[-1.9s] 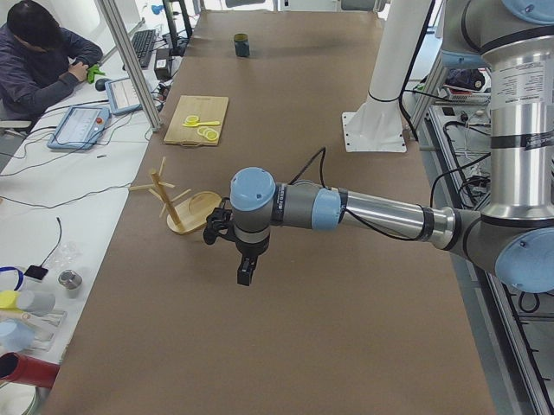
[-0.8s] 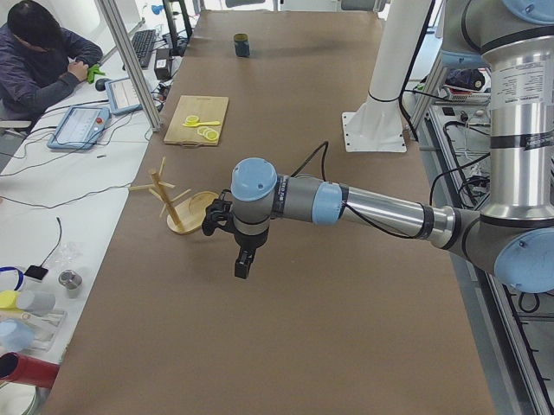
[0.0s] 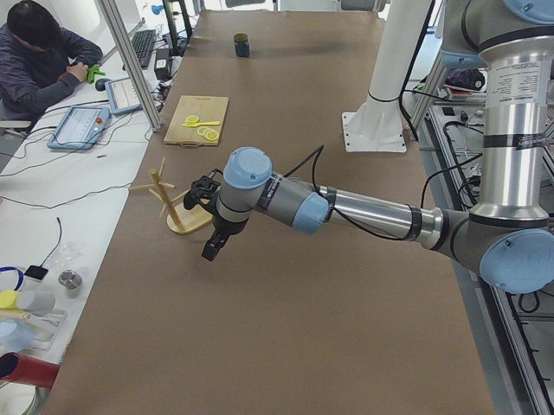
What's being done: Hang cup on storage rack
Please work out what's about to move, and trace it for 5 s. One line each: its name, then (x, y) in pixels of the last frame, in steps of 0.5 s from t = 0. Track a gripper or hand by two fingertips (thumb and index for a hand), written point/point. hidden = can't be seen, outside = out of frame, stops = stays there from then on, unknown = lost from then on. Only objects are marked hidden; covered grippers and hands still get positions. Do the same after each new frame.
human hand on the left: (81, 64)/(87, 67) (81, 64)/(87, 67) (80, 64)/(86, 67) (63, 60)/(69, 61) (48, 57)/(55, 56) outside outside outside outside (49, 95)/(53, 98) (37, 105)/(36, 113)
robot's left gripper: (209, 256)/(228, 231) (204, 260)/(223, 235) (208, 265)/(227, 240) (209, 266)/(228, 241) stops
robot's right gripper: (274, 3)/outside (270, 6)/outside (263, 21)/(255, 13) (251, 32)/(244, 24) (251, 37)/(243, 30) (252, 43)/(245, 38) (252, 43)/(245, 39) (252, 42)/(246, 39) (248, 41)/(248, 41) (244, 37)/(244, 37) (241, 41)/(241, 41)

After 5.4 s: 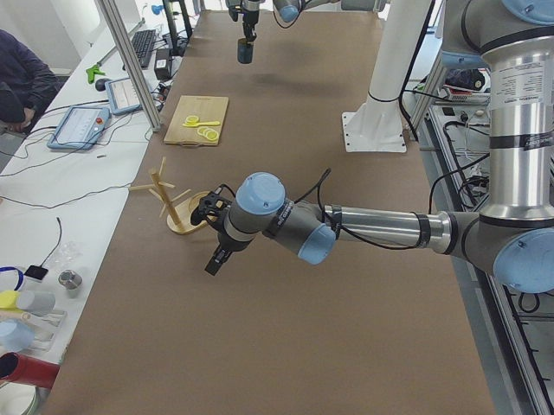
dark teal mug with yellow interior: (245, 51) (257, 68) (269, 86) (277, 102) (276, 113) (273, 119) (269, 123) stops
robot's left gripper: (212, 268)/(231, 243) (212, 268)/(231, 242) (213, 268)/(230, 242) (213, 269)/(230, 243) (213, 270)/(231, 244) (213, 270)/(231, 244) (214, 270)/(231, 244) (213, 267)/(230, 241) (210, 243)/(227, 218) (218, 217)/(235, 195) (221, 196)/(236, 174)
robot's right gripper: (249, 48)/(249, 48) (260, 68)/(260, 68) (274, 88)/(274, 87) (278, 106)/(278, 105) (277, 115)/(277, 115) (271, 120)/(272, 119) (266, 124)/(267, 118) (254, 113)/(258, 101) (243, 88)/(245, 76) (235, 63)/(234, 52) (239, 36)/(236, 26)

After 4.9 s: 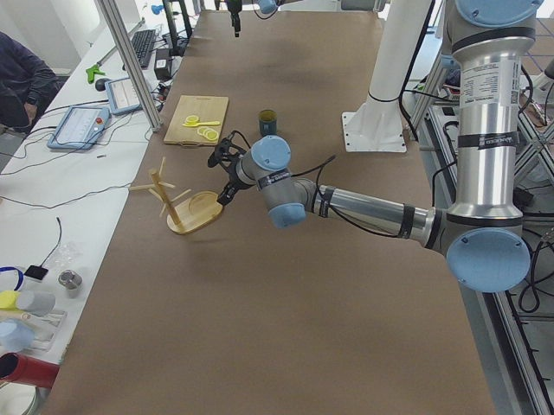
robot's left gripper: (221, 199)/(236, 177) (226, 181)/(239, 160) (242, 165)/(253, 147) (256, 153)/(265, 137) (264, 147)/(273, 133) (266, 145)/(274, 132) (266, 143)/(271, 135) (265, 143)/(270, 135) (265, 138)/(268, 134) stops
robot's right gripper: (238, 39)/(235, 29) (255, 19)/(253, 10) (272, 15)/(270, 7) stops

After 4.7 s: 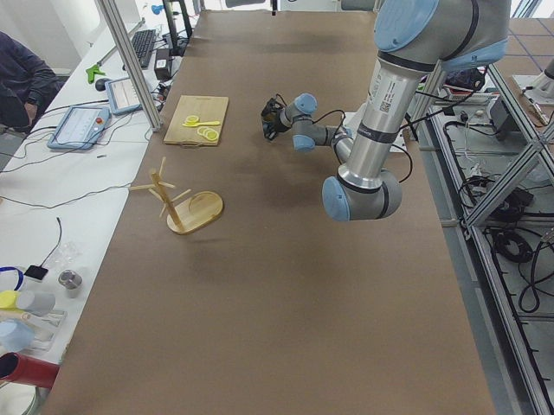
dark teal mug with yellow interior: (269, 123) (268, 119) (254, 113) (234, 114) (208, 122) (193, 123) (186, 121) (174, 128) (163, 138) (163, 149) (163, 158)
robot's left gripper: (266, 136)/(267, 134) (265, 133)/(265, 133) (254, 129)/(254, 128) (235, 132)/(235, 131) (217, 141)/(217, 140) (208, 134)/(208, 133) (204, 129)/(203, 128) (194, 130)/(193, 129) (182, 138)/(181, 138) (181, 149)/(179, 149) (183, 158)/(182, 158)

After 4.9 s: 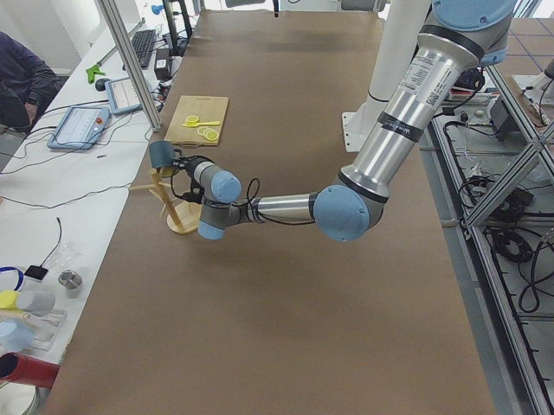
robot's left gripper: (183, 157)/(182, 157) (186, 159)/(185, 159) (187, 159)/(186, 159) (187, 161)/(186, 161) (187, 161)/(186, 161) (187, 162)/(186, 162) (187, 164)/(186, 164) (191, 166)/(184, 164) (200, 167)/(179, 162) (213, 157)/(191, 148) (231, 148)/(214, 132)

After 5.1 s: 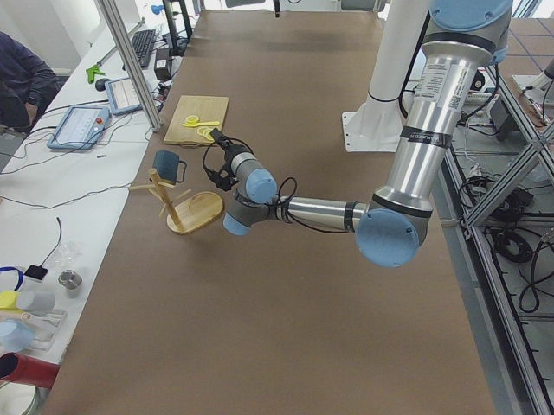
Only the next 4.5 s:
robot's left gripper: (234, 148)/(218, 131) (248, 160)/(244, 136) (243, 180)/(251, 154) (229, 211)/(245, 188) (212, 245)/(232, 226) (195, 288)/(219, 269) (205, 311)/(224, 286) (227, 300)/(239, 271) (254, 301)/(257, 271) (255, 300)/(258, 270)

